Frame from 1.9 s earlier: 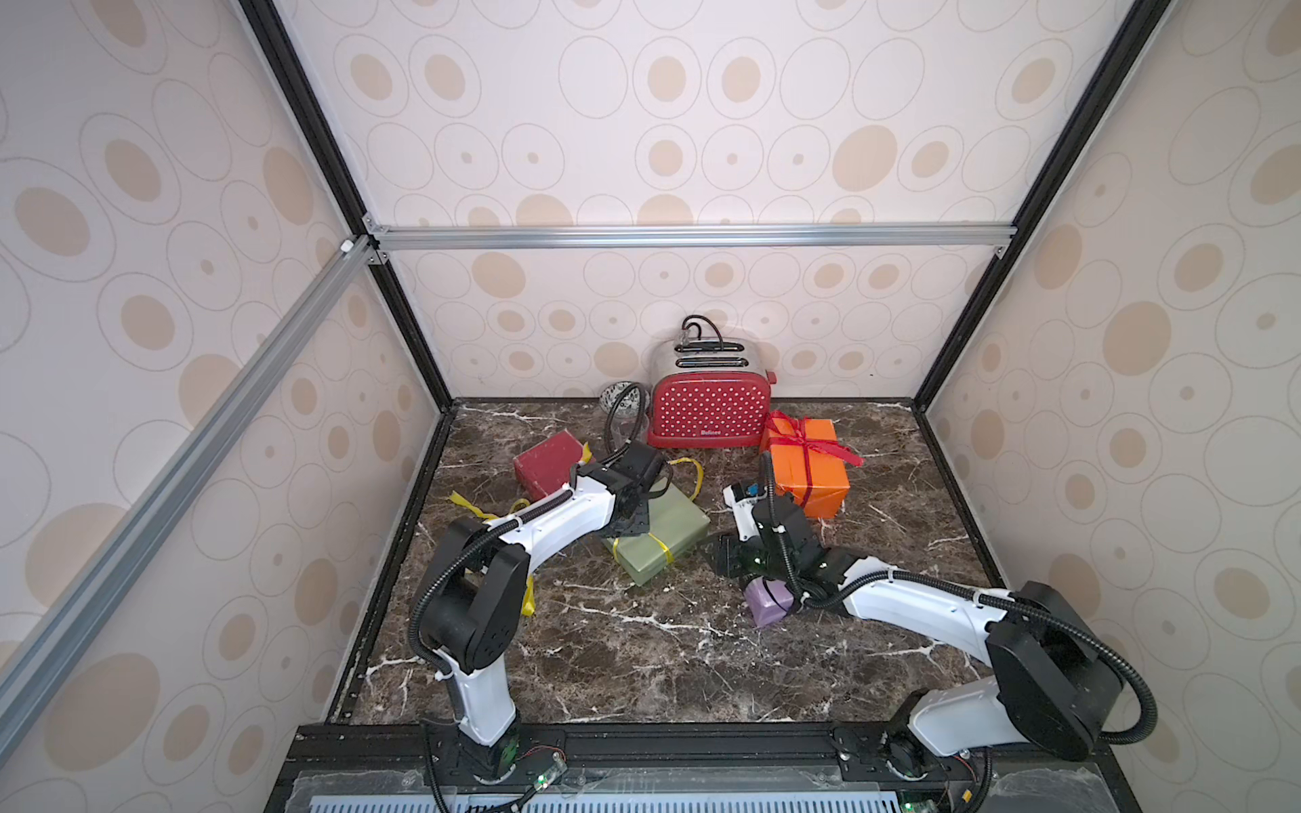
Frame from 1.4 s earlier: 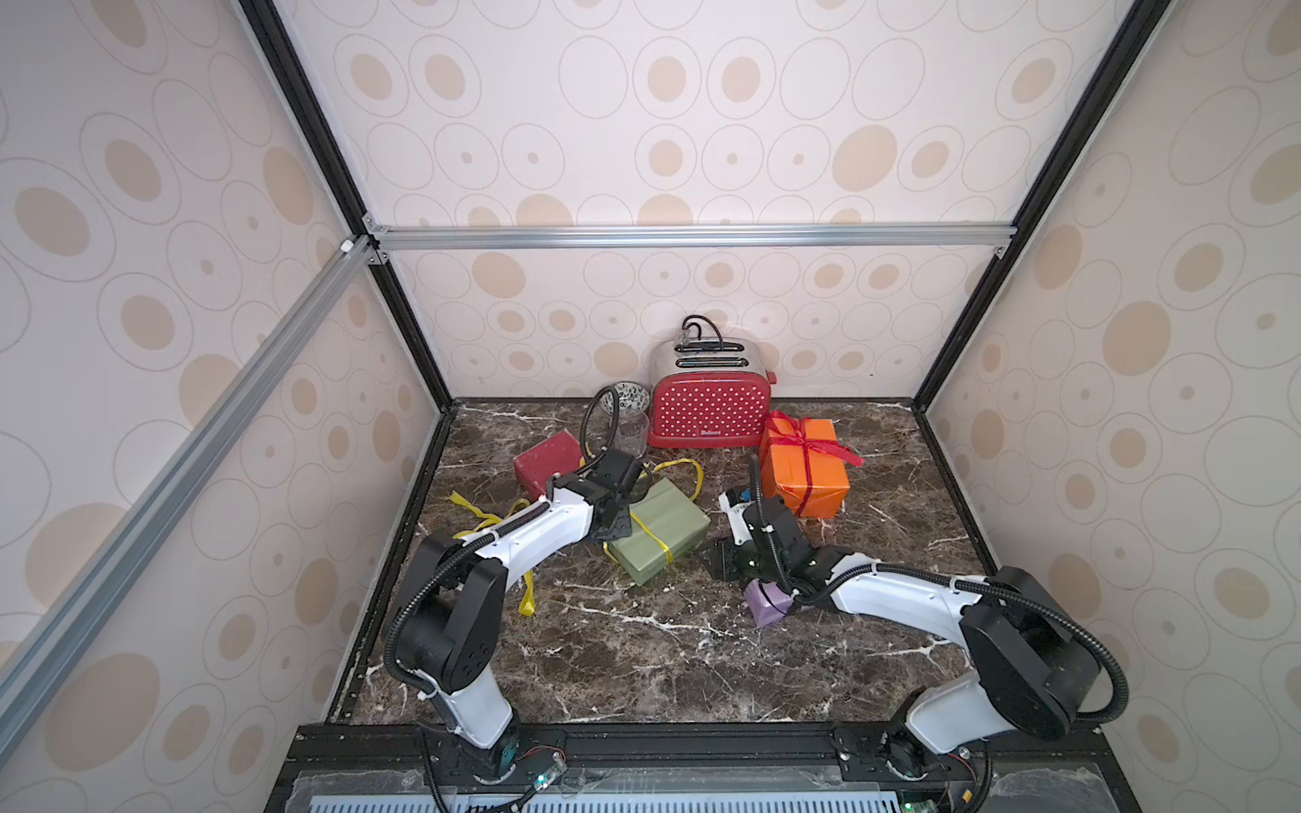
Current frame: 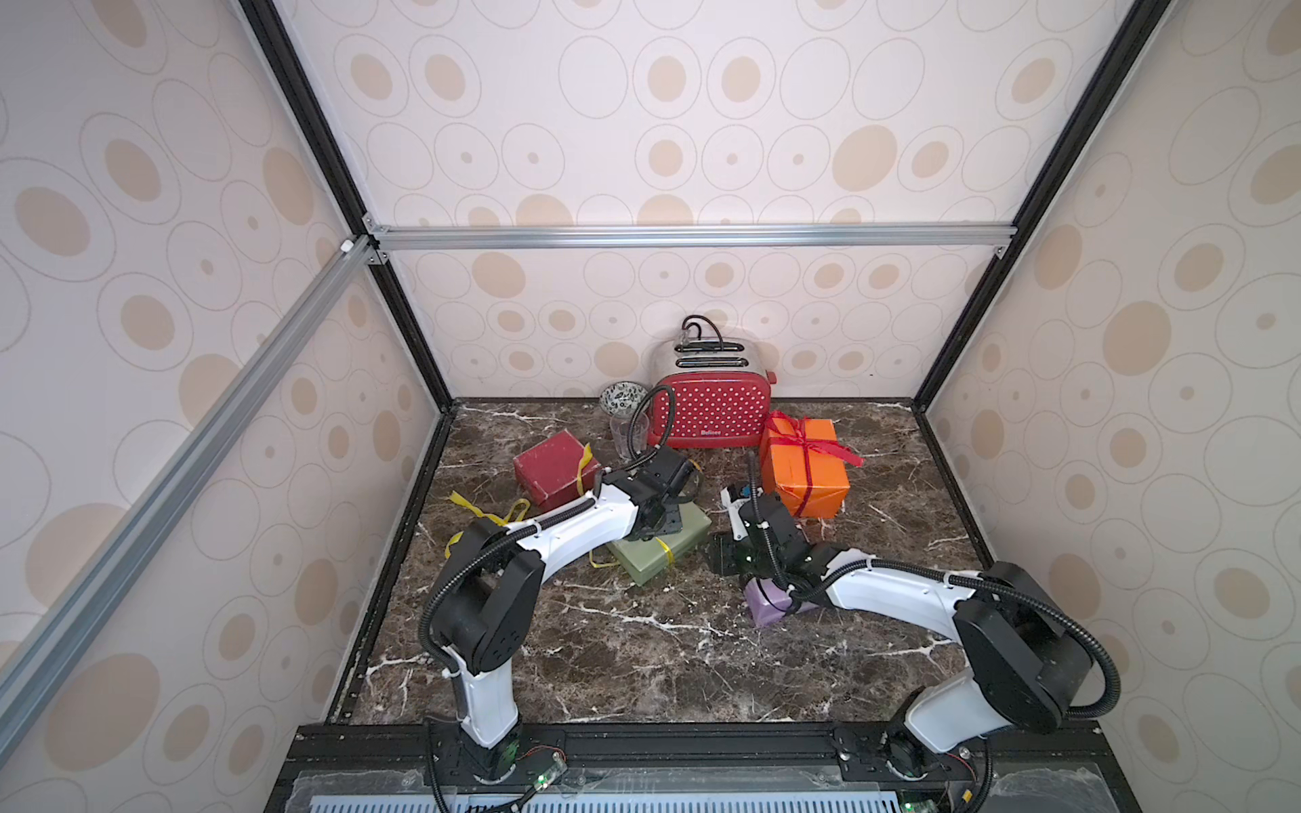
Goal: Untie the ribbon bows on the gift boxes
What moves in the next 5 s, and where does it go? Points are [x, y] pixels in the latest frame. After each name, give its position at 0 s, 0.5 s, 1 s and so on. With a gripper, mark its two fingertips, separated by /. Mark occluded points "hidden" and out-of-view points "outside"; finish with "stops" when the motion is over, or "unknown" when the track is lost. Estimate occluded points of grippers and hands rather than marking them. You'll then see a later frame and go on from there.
green gift box: [659, 535] [659, 535] [659, 535] [677, 528] [682, 518] [675, 504] [672, 489] [671, 474] stops
yellow ribbon: [659, 510] [659, 510] [659, 510] [670, 517] [675, 506] [675, 477] [674, 454] [672, 432] [657, 380] [575, 366] [411, 385]
robot's left gripper: [643, 523]/[669, 519] [638, 524]/[658, 519] [645, 522]/[647, 522] [669, 513]/[671, 512] [679, 484]/[680, 484] [680, 430]/[682, 430] [679, 388]/[680, 388] [681, 347]/[682, 347] [650, 223]/[651, 223] [526, 151]/[528, 151] [245, 145]/[248, 145]

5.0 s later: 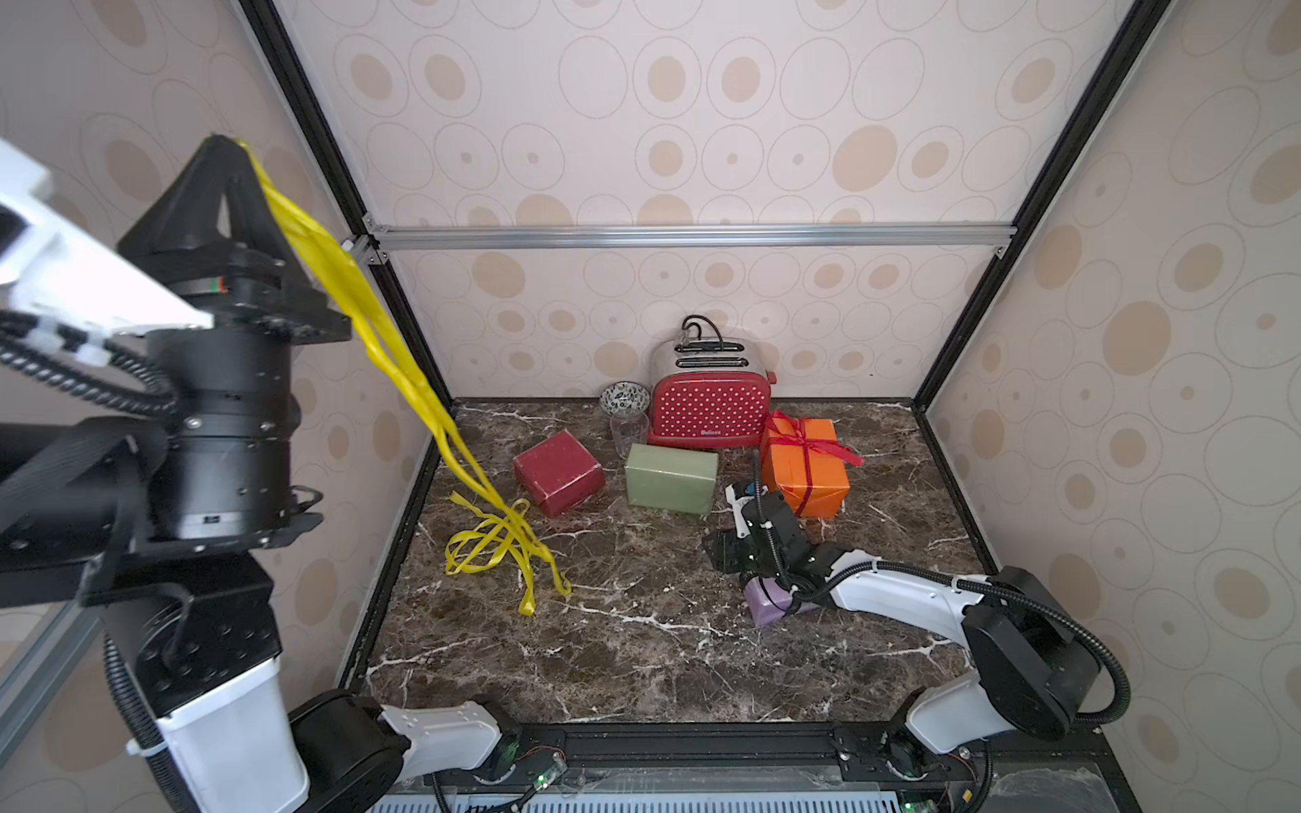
green gift box: [671, 478] [671, 478] [671, 478] [671, 478] [671, 478] [671, 478] [669, 484] [667, 492] [659, 543] [655, 541] [623, 510]
yellow ribbon: [409, 380] [451, 460] [494, 539] [500, 580] stops
robot's left gripper: [266, 142]/[270, 142] [394, 217]/[397, 217] [427, 354]/[429, 354] [419, 486]/[431, 480] [463, 525]/[520, 499] [507, 540]/[555, 520] [517, 532]/[562, 514] stops
robot's right gripper: [703, 541]/[726, 538] [702, 542]/[726, 539] [702, 544]/[725, 541] [703, 545]/[726, 542] [709, 539]/[733, 536] [677, 455]/[705, 452] [640, 457]/[670, 445] [633, 498]/[660, 476] [637, 550]/[662, 527] [670, 596]/[697, 580] [647, 573]/[674, 558]

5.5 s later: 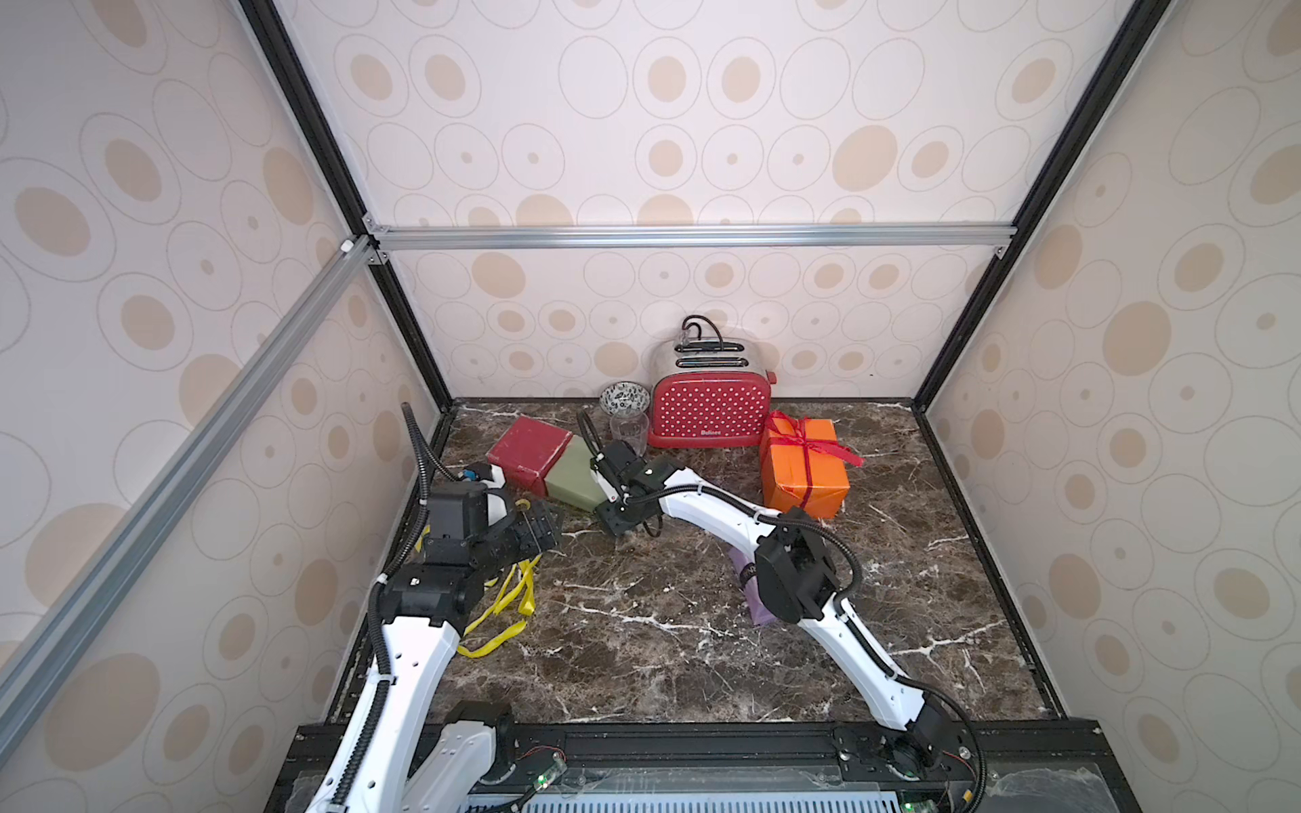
purple gift box: [781, 575] [781, 575] [781, 575] [781, 575] [730, 590] [644, 577] [633, 573] stops
black printed ribbon: [783, 563] [783, 563] [783, 563] [783, 563] [731, 576] [643, 564] [632, 561] stops
robot's left gripper: [519, 530]/[562, 513] [520, 530]/[565, 513] [526, 529]/[575, 515] [531, 529]/[579, 516] [534, 528]/[581, 516] [536, 530]/[582, 517] [545, 543]/[584, 532] [619, 553]/[655, 558] [634, 563]/[667, 561] [625, 584]/[654, 577] [638, 581]/[650, 578]
robot's right gripper: [602, 528]/[627, 513] [587, 509]/[617, 495] [739, 490]/[781, 488] [800, 539]/[834, 558] [736, 552]/[764, 567] [652, 545]/[677, 565] [651, 547]/[683, 558] [732, 558]/[766, 558] [726, 553]/[759, 552] stops

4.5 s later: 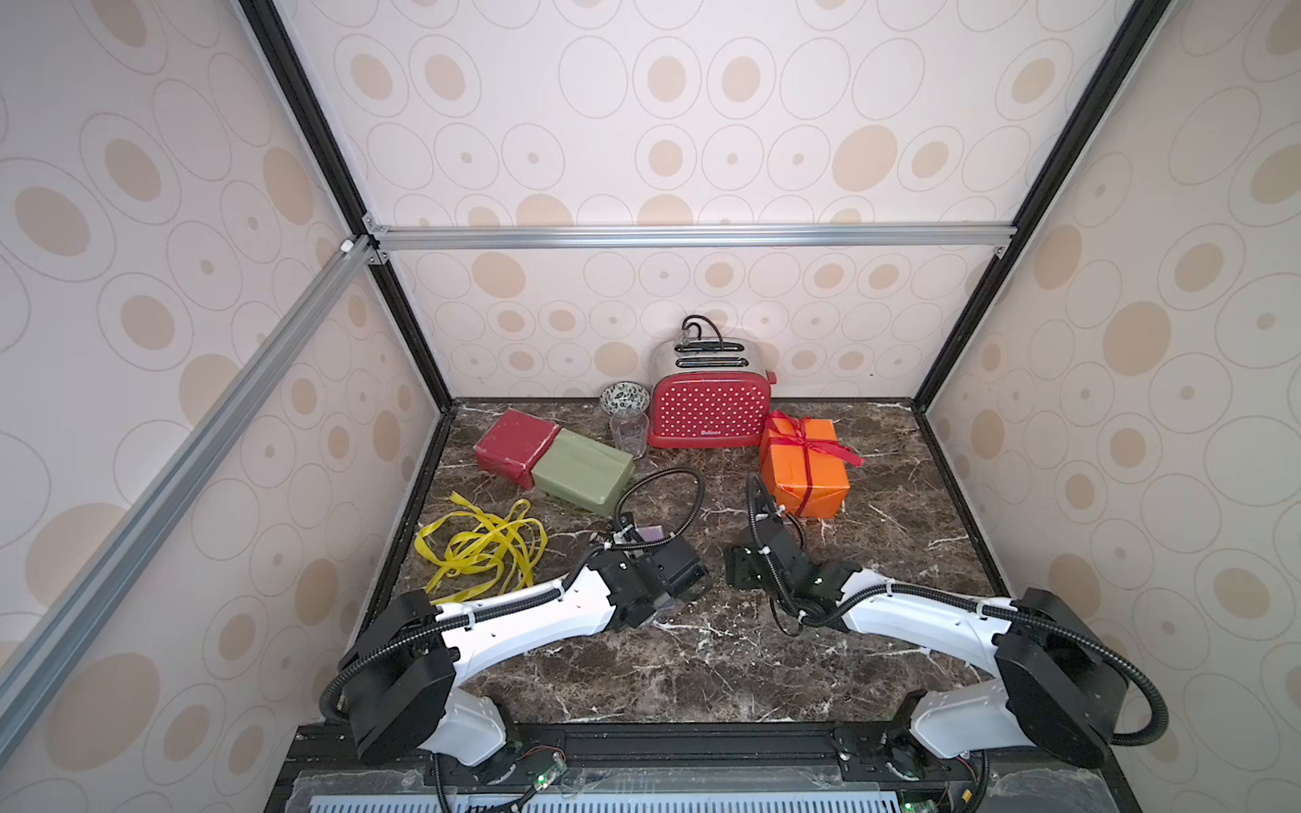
purple gift box: [632, 573] [632, 573] [647, 578] [662, 583] [678, 585] [691, 583] stops
black printed ribbon: [632, 561] [632, 561] [647, 566] [662, 572] [678, 575] [691, 575] [691, 575] [686, 575] [680, 572] [672, 569] [669, 570]
robot's left gripper: [625, 584]/[654, 577] [638, 581]/[650, 578] [643, 575]/[644, 575] [652, 556]/[653, 557] [687, 559]/[688, 559] [687, 589]/[689, 589] [687, 597]/[688, 597] [663, 586]/[665, 587] [631, 588]/[632, 588] [592, 586]/[593, 587] [563, 587]/[565, 587]
robot's right gripper: [726, 552]/[759, 551] [726, 551]/[760, 550] [726, 550]/[759, 548] [730, 547]/[763, 545] [725, 557]/[758, 553] [710, 545]/[720, 545] [699, 552]/[702, 552] [700, 546]/[700, 547] [698, 539]/[699, 539] stops

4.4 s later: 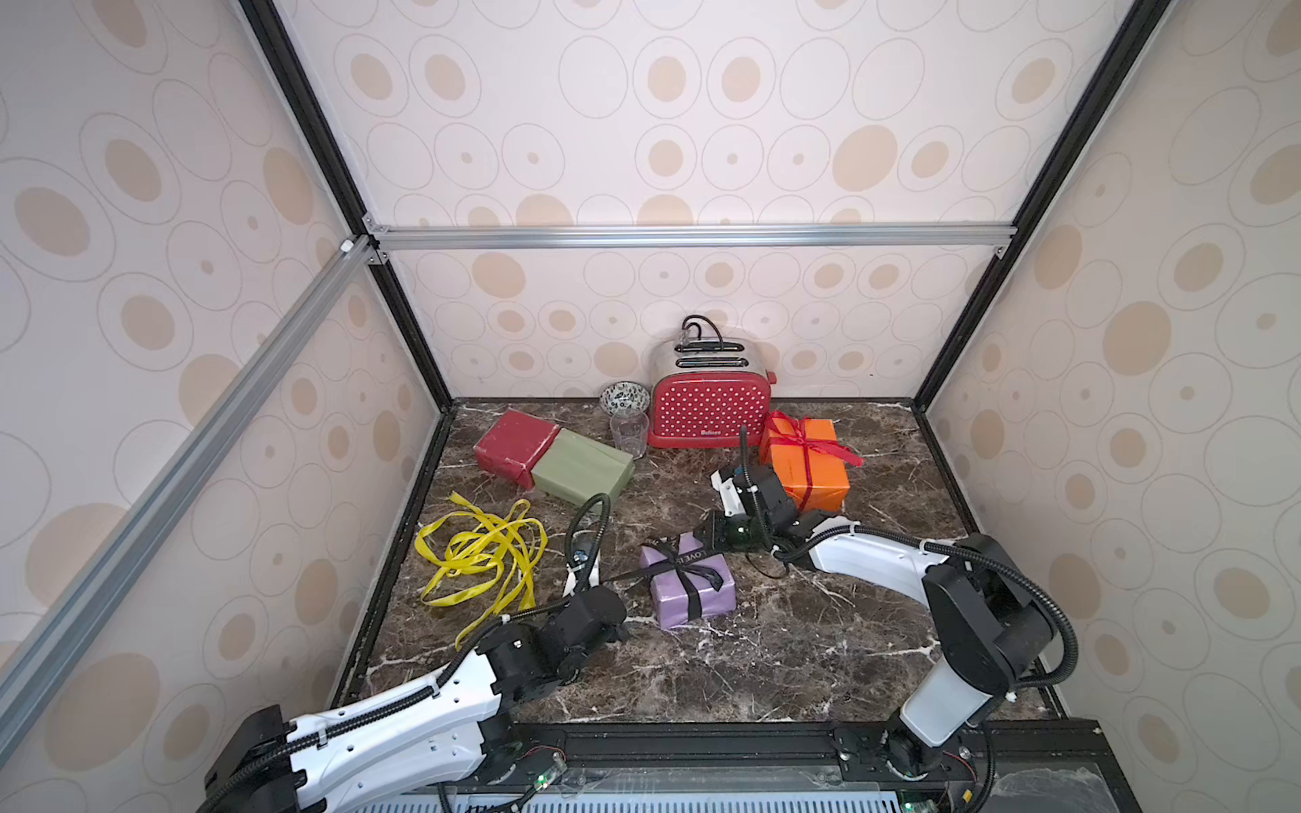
robot's left gripper: [599, 586]/[600, 586] [568, 587]/[569, 586] [535, 596]/[536, 595] [521, 594]/[542, 590] [523, 577]/[580, 564] [640, 542]/[682, 547] [681, 539]/[702, 542] [676, 550]/[702, 556] [668, 556]/[695, 562] [676, 556]/[689, 558] [675, 550]/[679, 551]
robot's right gripper: [697, 535]/[698, 535] [696, 533]/[697, 533] [696, 533]/[697, 533] [696, 533]/[697, 533] [695, 533]/[696, 533] [704, 552]/[715, 551] [747, 537]/[760, 538] [722, 590]/[732, 589] [719, 593]/[729, 591] [716, 594]/[726, 592] [699, 597]/[711, 593]

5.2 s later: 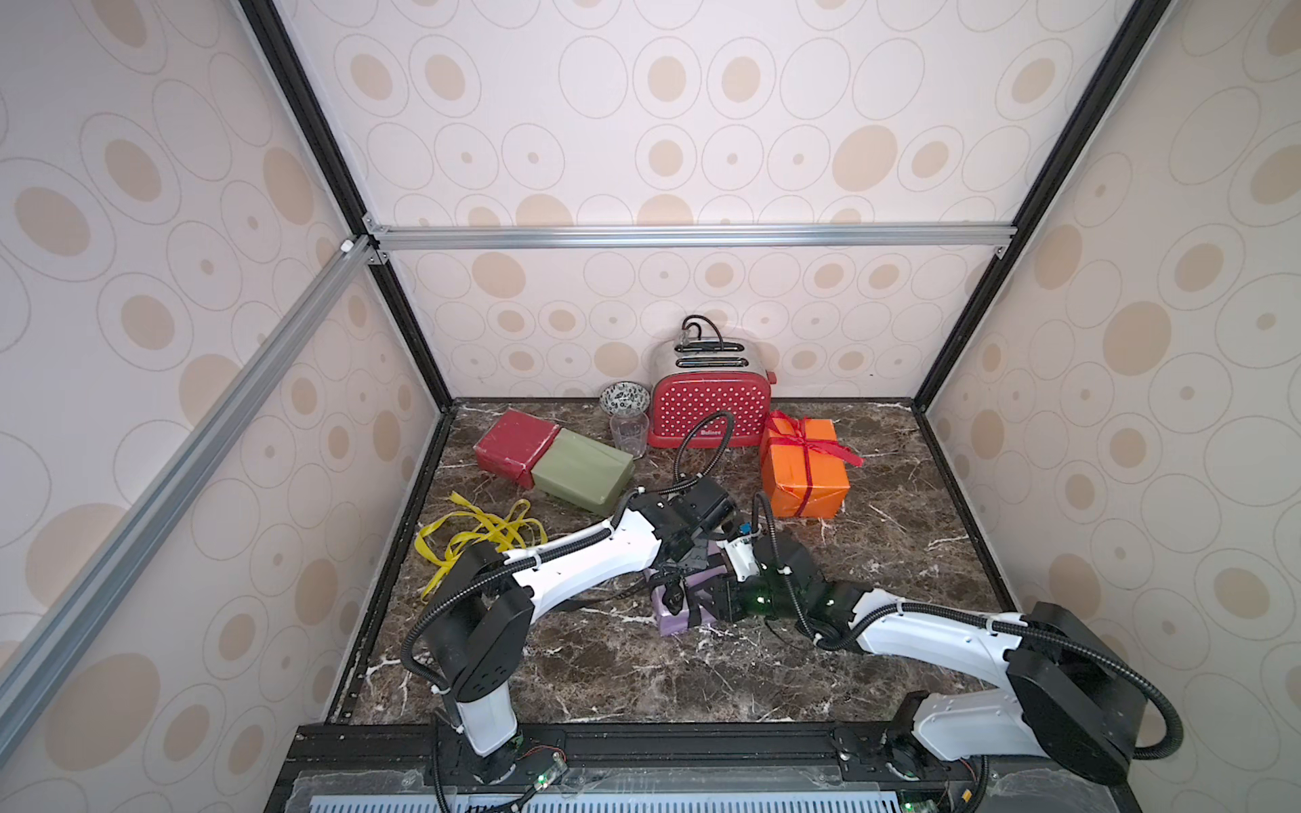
black printed ribbon: [665, 583] [665, 583] [665, 583] [665, 583] [665, 583] [668, 583] [673, 583] [679, 581] [692, 570] [702, 565] [704, 568]
robot's left gripper: [676, 546]/[678, 547] [658, 546]/[674, 548] [638, 538]/[664, 536] [664, 548]/[690, 546] [674, 553]/[695, 552] [673, 555]/[685, 556] [673, 551]/[674, 551] [647, 524]/[649, 524] [624, 523]/[625, 522] [643, 528]/[664, 524] [679, 543]/[707, 545]
robot's right gripper: [691, 592]/[704, 588] [679, 590]/[693, 585] [679, 591]/[689, 587] [684, 592]/[685, 592] [684, 594]/[685, 594] [685, 596]/[686, 596] [692, 599]/[693, 599] [722, 589]/[723, 589] [759, 578]/[760, 578] stops

